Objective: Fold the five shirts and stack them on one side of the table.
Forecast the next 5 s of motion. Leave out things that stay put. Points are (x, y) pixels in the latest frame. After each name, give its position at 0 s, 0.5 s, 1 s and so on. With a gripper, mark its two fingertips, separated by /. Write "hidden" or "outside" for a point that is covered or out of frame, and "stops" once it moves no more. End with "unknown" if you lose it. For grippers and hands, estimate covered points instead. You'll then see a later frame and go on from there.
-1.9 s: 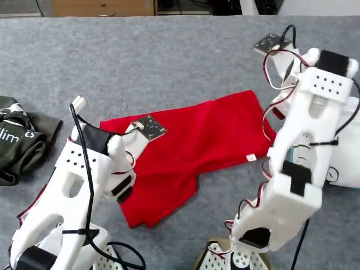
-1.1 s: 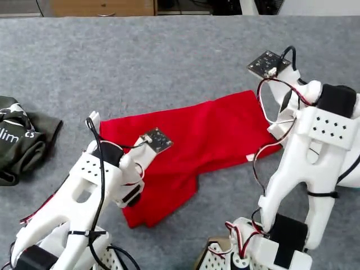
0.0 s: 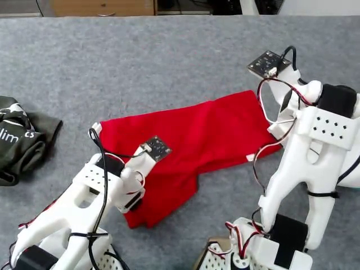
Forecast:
left gripper: (130, 199)/(137, 206) (136, 199)/(143, 206) (137, 203)/(143, 208) (138, 201)/(142, 206) (134, 199)/(138, 203) (129, 197)/(133, 201) (128, 195)/(132, 199) (127, 188)/(131, 192) (126, 173)/(131, 177) (117, 142)/(124, 145) (113, 135)/(120, 138)
right gripper: (272, 141)/(277, 137) (272, 141)/(277, 137) (272, 141)/(277, 137) (272, 141)/(277, 137) (272, 141)/(277, 137) (272, 141)/(277, 137) (272, 141)/(277, 137) (272, 141)/(277, 137) (272, 141)/(277, 137) (265, 132)/(271, 128) (246, 119)/(251, 116)

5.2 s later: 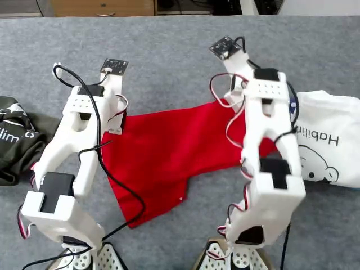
left gripper: (112, 132)/(119, 134) (107, 132)/(113, 135) (101, 133)/(107, 135) (102, 140)/(108, 142) (110, 156)/(116, 159) (126, 186)/(132, 192) (136, 209)/(142, 217) (139, 215)/(145, 225) (139, 218)/(143, 224) (143, 213)/(146, 218) (146, 199)/(149, 203)
right gripper: (238, 114)/(244, 111) (244, 110)/(249, 107) (249, 106)/(255, 103) (253, 99)/(259, 96) (258, 92)/(263, 89) (267, 100)/(273, 97) (286, 125)/(292, 122) (289, 142)/(295, 139) (289, 145)/(294, 142) stops

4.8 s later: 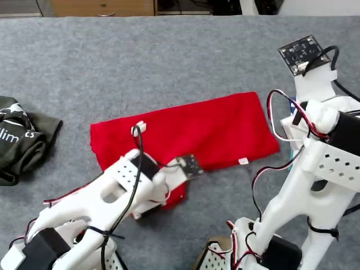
left gripper: (145, 209)/(148, 213) (147, 183)/(150, 187) (145, 175)/(148, 179) (139, 163)/(142, 167) (136, 159)/(139, 163) (139, 164)/(143, 168) (140, 165)/(144, 169) (141, 166)/(144, 169) (142, 166)/(146, 170) (139, 162)/(143, 166) (139, 168)/(142, 172)

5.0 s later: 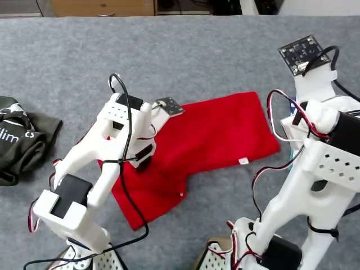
left gripper: (139, 168)/(142, 172) (140, 177)/(143, 180) (141, 161)/(145, 164) (127, 150)/(130, 153) (124, 147)/(127, 150) (123, 148)/(126, 151) (121, 141)/(125, 144) (124, 147)/(128, 150) (127, 153)/(130, 156) (130, 157)/(134, 162) (133, 161)/(138, 168)

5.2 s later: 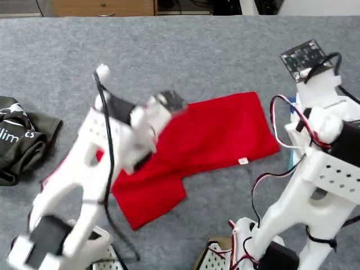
red shirt: (177, 150) (177, 150) (177, 150) (178, 146) (180, 141) (181, 139) stops
left gripper: (134, 163)/(140, 170) (137, 186)/(142, 192) (139, 209)/(144, 214) (144, 199)/(148, 204) (147, 171)/(150, 175) (136, 158)/(139, 161) (129, 148)/(133, 151) (123, 154)/(127, 157) (119, 144)/(123, 148) (121, 137)/(127, 141) (135, 143)/(141, 148)
right gripper: (292, 150)/(298, 146) (295, 158)/(301, 154) (298, 166)/(304, 161) (300, 169)/(305, 164) stops

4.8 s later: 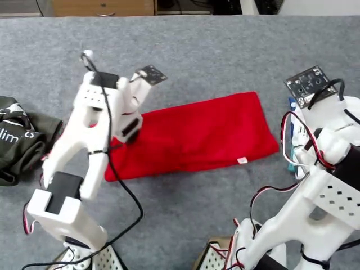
left gripper: (125, 139)/(132, 143) (150, 150)/(154, 154) (168, 155)/(172, 158) (164, 156)/(168, 160) (146, 156)/(150, 160) (123, 156)/(127, 160) (107, 144)/(112, 147) (53, 127)/(59, 129) outside outside outside
right gripper: (300, 169)/(305, 164) (300, 169)/(305, 164) (300, 169)/(305, 164) (300, 169)/(305, 164) (300, 169)/(305, 164) (300, 169)/(305, 164) (296, 168)/(301, 163) (275, 159)/(282, 154) (257, 133)/(271, 127) (252, 126)/(268, 118) (252, 129)/(261, 123)

